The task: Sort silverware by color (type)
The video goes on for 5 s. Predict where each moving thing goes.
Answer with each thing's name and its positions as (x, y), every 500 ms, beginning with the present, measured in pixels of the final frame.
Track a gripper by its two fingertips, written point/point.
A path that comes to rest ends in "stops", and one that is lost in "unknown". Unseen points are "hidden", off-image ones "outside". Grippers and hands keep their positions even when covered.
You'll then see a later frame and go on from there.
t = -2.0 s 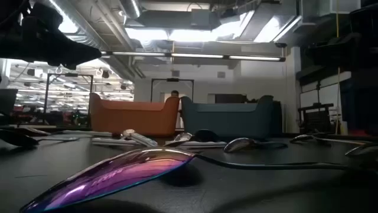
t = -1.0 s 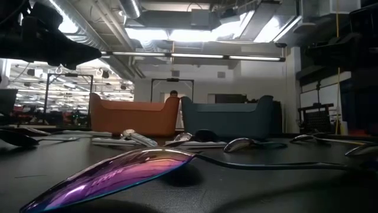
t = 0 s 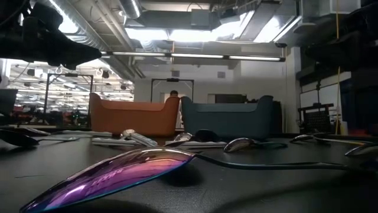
robot's right gripper: (307, 52)/(306, 53) (313, 43)/(300, 54) (318, 11)/(300, 29) (302, 13)/(296, 27) (300, 36)/(302, 44) (312, 71)/(320, 74) (319, 101)/(327, 101) (331, 122)/(336, 120) (340, 137)/(347, 134) (341, 142)/(347, 139) (343, 141)/(346, 140)

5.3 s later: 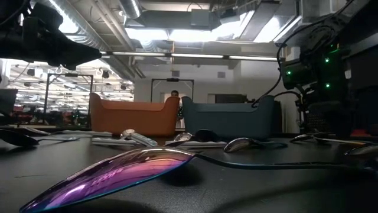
small dark spoon: (331, 135) (331, 135) (328, 134) (316, 116) (285, 77) hidden hidden hidden hidden hidden hidden
robot's left gripper: (102, 56)/(100, 53) (102, 55)/(100, 53) (102, 56)/(100, 53) (102, 56)/(100, 53) (102, 55)/(100, 53) (102, 55)/(100, 53) (102, 55)/(100, 53) (102, 56)/(100, 53) (103, 41)/(103, 38) (103, 46)/(104, 40) (104, 27)/(105, 19)
robot's right gripper: (344, 141)/(345, 140) (344, 141)/(344, 141) (349, 134)/(349, 134) (335, 110)/(335, 110) (302, 69)/(302, 69) (267, 63)/(267, 63) (265, 72)/(265, 72) stops

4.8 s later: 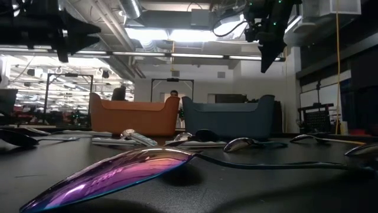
robot's left gripper: (102, 38)/(103, 29) (107, 32)/(110, 27) (89, 73)/(93, 72) (80, 97)/(83, 98) (75, 111)/(77, 114) (69, 120)/(71, 124) (74, 122)/(77, 126) (75, 120)/(78, 125) (68, 120)/(72, 127) (65, 127)/(70, 135) (66, 127)/(71, 135)

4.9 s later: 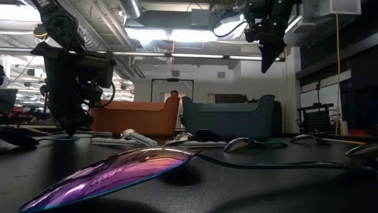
silver utensil: (81, 133) (81, 133) (81, 133) (81, 133) (81, 133) (86, 132) (99, 126) (123, 106) (146, 79) (142, 80) (136, 91)
robot's left gripper: (66, 127)/(71, 134) (62, 130)/(67, 138) (64, 134)/(66, 137) (66, 135)/(67, 136) (71, 133)/(71, 134) (77, 134)/(78, 134) (93, 127)/(93, 128) (122, 105)/(122, 105) (147, 78)/(147, 79) (142, 81)/(142, 81) (137, 97)/(137, 98)

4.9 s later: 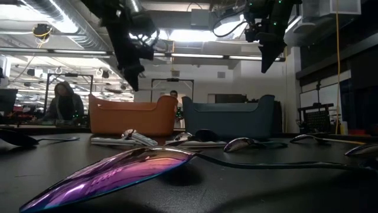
robot's left gripper: (136, 92)/(137, 92) (136, 117)/(136, 117) (135, 124)/(135, 125) (136, 123)/(136, 125) (138, 119)/(138, 121) (147, 99)/(148, 100) (158, 86)/(158, 87) (163, 81)/(163, 82) stops
robot's right gripper: (263, 72)/(263, 72) (263, 72)/(263, 72) (263, 72)/(263, 72) (263, 72)/(263, 72) (264, 72)/(264, 72) (270, 73)/(270, 73) (266, 66)/(266, 66) (291, 75)/(291, 75) (324, 111)/(324, 111) (326, 134)/(326, 134) (327, 137)/(327, 137)

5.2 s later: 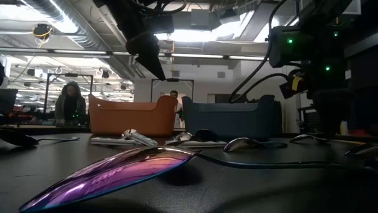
gold spoon: (326, 139) (326, 139) (329, 139) (330, 138) (326, 130) (322, 122) (328, 105) hidden hidden hidden hidden
robot's right gripper: (329, 138)/(329, 138) (328, 138)/(328, 137) (321, 137)/(321, 133) (330, 148)/(330, 145) (327, 146)/(327, 146) (312, 131)/(312, 131) (330, 101)/(330, 101) outside outside outside outside

